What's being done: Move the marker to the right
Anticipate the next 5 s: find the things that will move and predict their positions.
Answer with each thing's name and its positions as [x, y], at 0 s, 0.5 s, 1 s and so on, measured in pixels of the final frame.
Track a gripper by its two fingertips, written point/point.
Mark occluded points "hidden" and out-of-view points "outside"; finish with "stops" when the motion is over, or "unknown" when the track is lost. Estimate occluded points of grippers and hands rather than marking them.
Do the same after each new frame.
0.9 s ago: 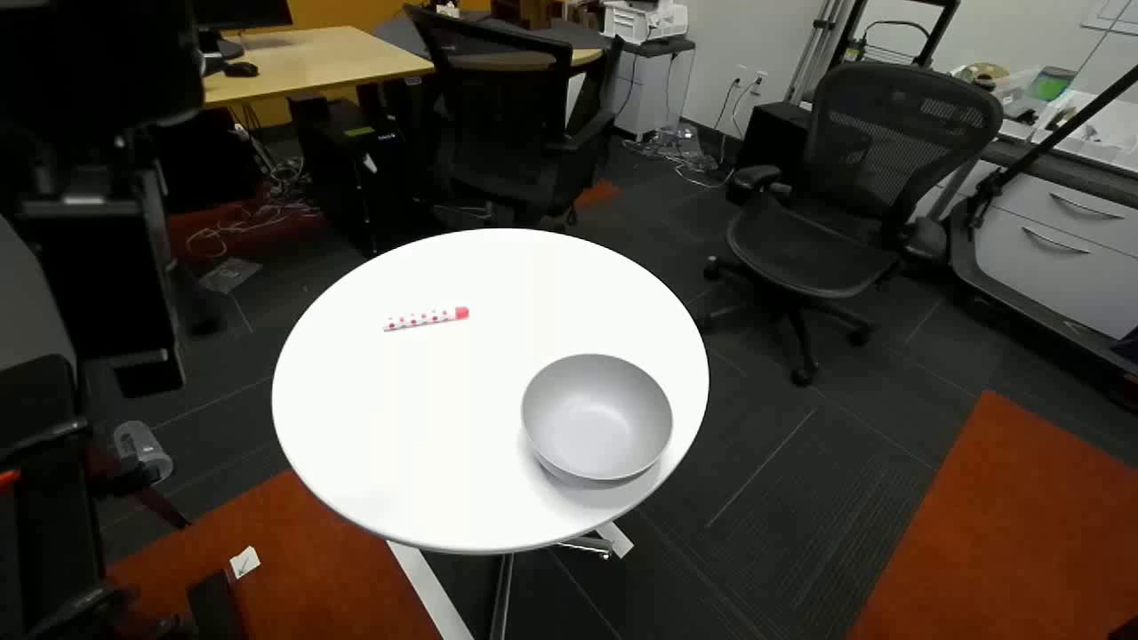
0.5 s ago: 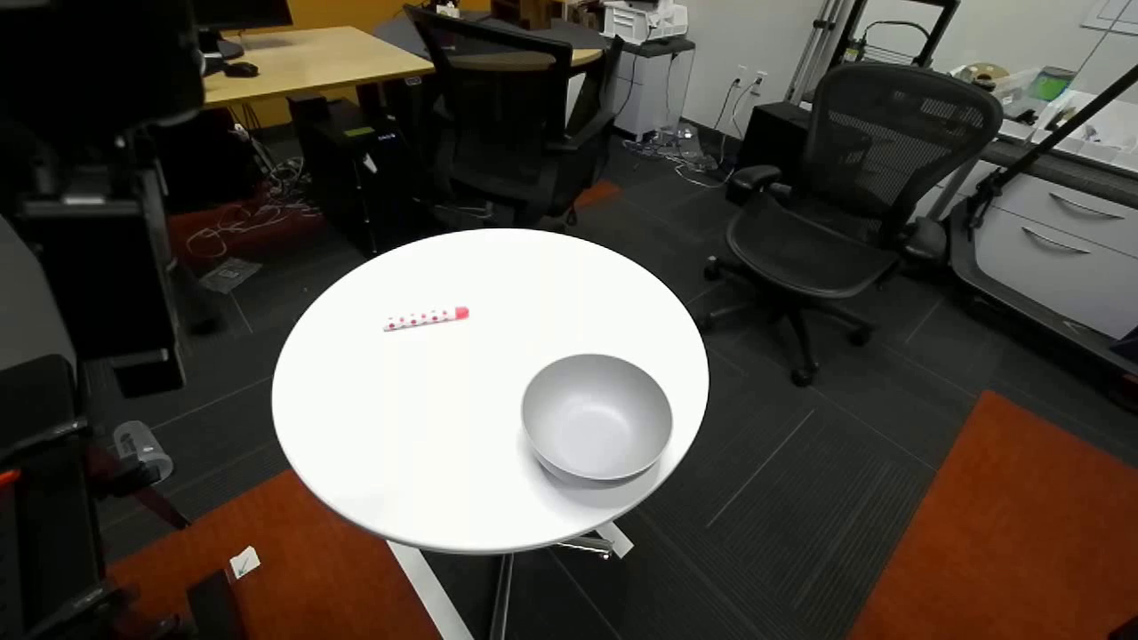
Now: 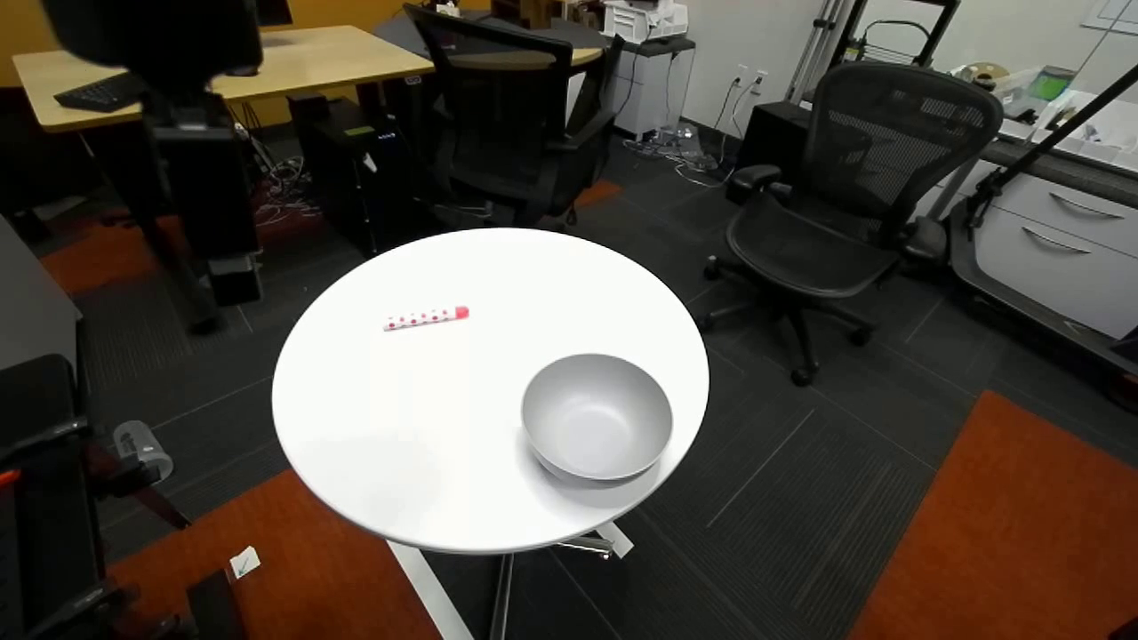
white marker with red cap: [427, 318] [427, 318] [427, 318] [427, 318] [427, 318] [427, 318] [427, 318] [427, 318] [425, 317] [402, 332] [371, 370]
gripper: [250, 296]/[224, 225] [348, 228]/[329, 190] [379, 248]/[370, 214] [422, 279]/[410, 245] [445, 301]/[432, 268] [449, 311]/[437, 279] [448, 321]/[436, 289] [446, 326]/[439, 307] [445, 319]/[442, 312] [428, 332]/[427, 324] [385, 380]/[388, 370]

